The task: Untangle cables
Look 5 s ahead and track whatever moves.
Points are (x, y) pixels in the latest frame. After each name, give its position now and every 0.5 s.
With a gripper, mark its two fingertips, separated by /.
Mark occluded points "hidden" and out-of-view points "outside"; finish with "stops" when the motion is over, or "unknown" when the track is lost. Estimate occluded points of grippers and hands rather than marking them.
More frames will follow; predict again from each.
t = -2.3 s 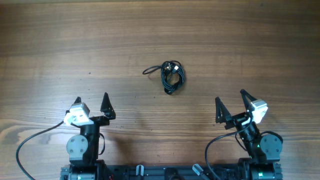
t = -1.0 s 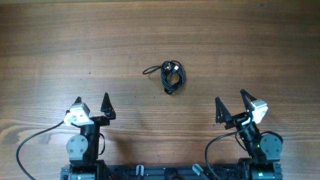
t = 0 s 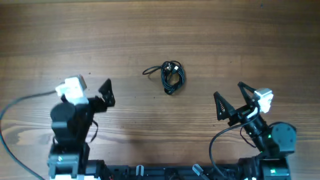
tangled black cable bundle: (170, 75) (170, 75) (170, 75) (170, 75) (171, 76) (176, 64) (184, 48) (192, 48) (192, 48) (192, 47) (196, 48)
robot's left gripper: (84, 85)/(109, 82) (82, 44)/(111, 39) (122, 47)/(144, 42) (143, 60)/(162, 56) (158, 65)/(172, 63) (169, 70)/(170, 70) (178, 49)/(179, 48) (184, 51)/(184, 51) (184, 51)/(184, 51) (185, 51)/(185, 50) (190, 54)/(190, 53)
robot's right gripper: (216, 93)/(238, 84) (220, 72)/(245, 67) (216, 59)/(238, 63) (217, 56)/(238, 62) (219, 56)/(237, 62) (218, 57)/(237, 63) (214, 50)/(231, 57) (214, 49)/(230, 55) (209, 48)/(224, 54) (204, 45)/(218, 48) (205, 44)/(206, 44)

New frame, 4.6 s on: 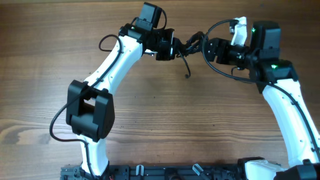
tangled black cable bundle: (192, 46) (197, 48) (189, 53) (175, 67) (175, 67) (175, 67) (181, 59) (183, 59) (186, 57) (190, 42) (199, 41)
robot's left gripper: (185, 51)/(185, 50) (190, 52)/(191, 51) (183, 48)/(184, 48) (154, 40)/(164, 37) (171, 51)/(184, 51) (168, 61)/(174, 62) (176, 56)/(176, 56) (179, 55)/(180, 55) (181, 54)/(181, 54) (183, 39)/(183, 39) (193, 31)/(193, 31)
robot's right gripper: (200, 45)/(213, 48) (207, 46)/(208, 47) (222, 63)/(222, 63) (214, 65)/(214, 66) (226, 61)/(235, 65) (225, 62)/(234, 66) (212, 54)/(220, 57) (196, 54)/(205, 54) (202, 49)/(202, 49) (219, 50)/(230, 54) (209, 39)/(217, 39)

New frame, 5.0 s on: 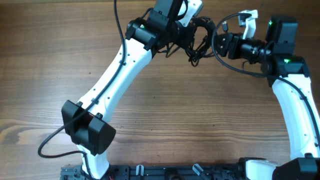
tangled black cable bundle: (199, 41) (197, 37) (193, 38) (192, 41) (191, 43) (191, 45) (192, 44) (195, 35) (198, 27) (200, 28) (203, 28)
robot's left gripper: (193, 31)/(193, 31) (185, 27)/(186, 27) (182, 30)/(183, 30) (181, 36)/(182, 36) (183, 38)/(184, 38) (183, 38)/(184, 38) (179, 35)/(179, 35) (202, 26)/(203, 26) (188, 13)/(188, 13) (189, 17)/(189, 17) (197, 8)/(197, 8)
robot's right gripper: (209, 39)/(217, 39) (212, 41)/(224, 41) (214, 29)/(224, 28) (201, 34)/(207, 32) (199, 37)/(204, 34) (196, 40)/(202, 38) (203, 43)/(204, 42) (220, 45)/(222, 46) (220, 32)/(228, 31) (214, 23)/(224, 29) (199, 37)/(208, 42)

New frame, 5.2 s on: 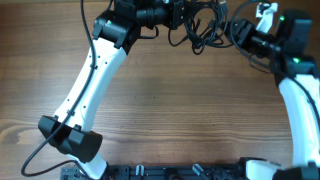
tangled black cable bundle: (205, 28) (203, 28) (202, 28) (202, 26) (197, 25) (194, 25) (190, 26) (191, 30) (189, 34) (184, 36) (187, 32)
robot's left gripper: (196, 8)/(197, 8) (195, 11)/(195, 11) (194, 12)/(194, 12) (195, 6)/(195, 6) outside (171, 19)/(172, 19) (173, 22)/(174, 22) (176, 33)/(176, 32) (167, 42)/(168, 41) (152, 32)/(152, 32) (181, 32)/(181, 31)
robot's right gripper: (221, 25)/(230, 31) (237, 13)/(249, 20) (221, 26)/(230, 31) (210, 34)/(218, 39) (196, 40)/(204, 44) (218, 34)/(227, 39) (198, 36)/(206, 38) (202, 31)/(203, 31) (202, 59)/(202, 59) (203, 58)/(212, 57) (205, 31)/(217, 35)

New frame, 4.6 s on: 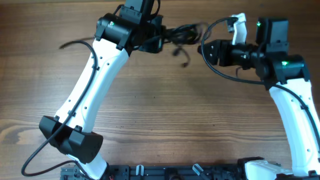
tangled black cable bundle: (183, 37) (188, 31) (193, 26) (194, 34) (196, 48) (196, 67) (196, 86) (196, 94) (196, 94) (196, 93) (203, 71)
robot's left gripper: (165, 35)/(165, 34) (181, 32)/(180, 31) (180, 35)/(180, 34) (178, 42)/(179, 42) (166, 48)/(170, 44) (161, 33)/(161, 33) (141, 34)/(143, 33) (175, 44)/(178, 43) (196, 78)/(204, 79) (192, 80)/(198, 86) (190, 53)/(190, 54)
robot's right gripper: (199, 48)/(209, 48) (205, 29)/(217, 33) (205, 22)/(216, 25) (212, 23)/(212, 23) (259, 27)/(259, 27) (232, 45)/(232, 45) (181, 52)/(186, 53) (229, 26)/(244, 33) (251, 29)/(265, 39) (251, 30)/(265, 40) (230, 32)/(245, 38)

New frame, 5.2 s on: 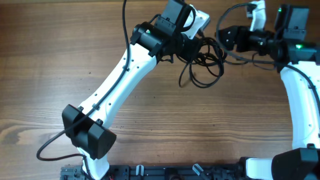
tangled black cable bundle: (206, 60) (198, 62) (190, 63) (186, 67) (189, 69) (190, 69) (186, 58) (179, 57) (195, 45) (204, 51) (196, 49)
robot's left gripper: (199, 47)/(199, 48) (189, 55)/(189, 56) (184, 46)/(184, 46) (184, 43)/(190, 44) (182, 52)/(183, 52) (181, 58)/(185, 60) (179, 54)/(179, 54) (167, 53)/(167, 53) (182, 40)/(182, 40) (190, 48)/(190, 48) (185, 47)/(185, 47)
robot's right gripper: (216, 34)/(230, 33) (195, 52)/(202, 46) (200, 50)/(200, 50) (197, 53)/(198, 53) (197, 54)/(198, 54) (197, 54)/(198, 54) (201, 44)/(201, 44) (248, 37)/(254, 39) (206, 27)/(214, 31) (200, 14)/(201, 14) (245, 10)/(245, 10)

